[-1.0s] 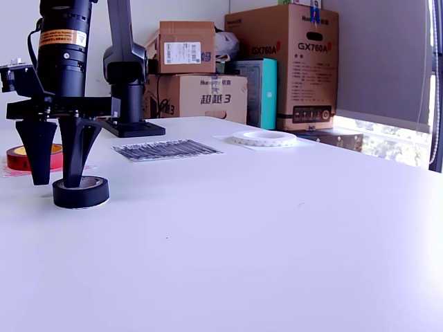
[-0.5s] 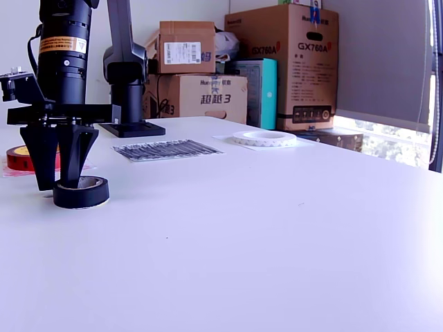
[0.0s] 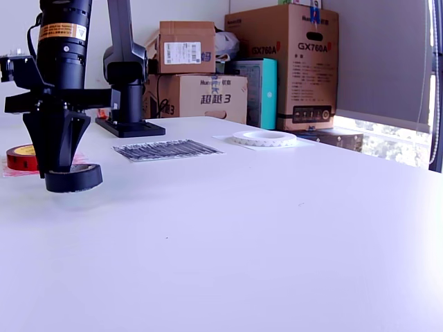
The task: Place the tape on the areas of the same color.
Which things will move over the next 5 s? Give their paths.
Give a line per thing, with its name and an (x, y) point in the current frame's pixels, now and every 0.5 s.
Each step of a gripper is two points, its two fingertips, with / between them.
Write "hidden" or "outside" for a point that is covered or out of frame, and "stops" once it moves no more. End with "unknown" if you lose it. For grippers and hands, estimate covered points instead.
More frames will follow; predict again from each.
black tape roll: (73, 178) (145, 74) (246, 78) (228, 92) (194, 109) (184, 113) (174, 121) (171, 130) (172, 131) (173, 131) (170, 138)
black robot gripper: (46, 177)/(59, 178) (118, 80)/(127, 80) (226, 84)/(235, 83) (211, 96)/(219, 96) (178, 114)/(186, 113) (168, 119)/(175, 118) (156, 126)/(163, 125) (155, 134)/(162, 133) (156, 135)/(163, 134) (156, 134)/(165, 133) (155, 134)/(167, 133)

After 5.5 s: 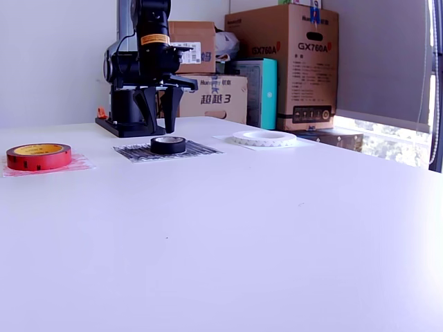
black robot gripper: (153, 134)/(170, 133) (167, 87)/(184, 87) (185, 45)/(203, 47) (206, 6)/(224, 10) outside outside outside (148, 5)/(188, 32) (136, 7)/(185, 41) (129, 8)/(182, 46) (129, 7)/(181, 44)

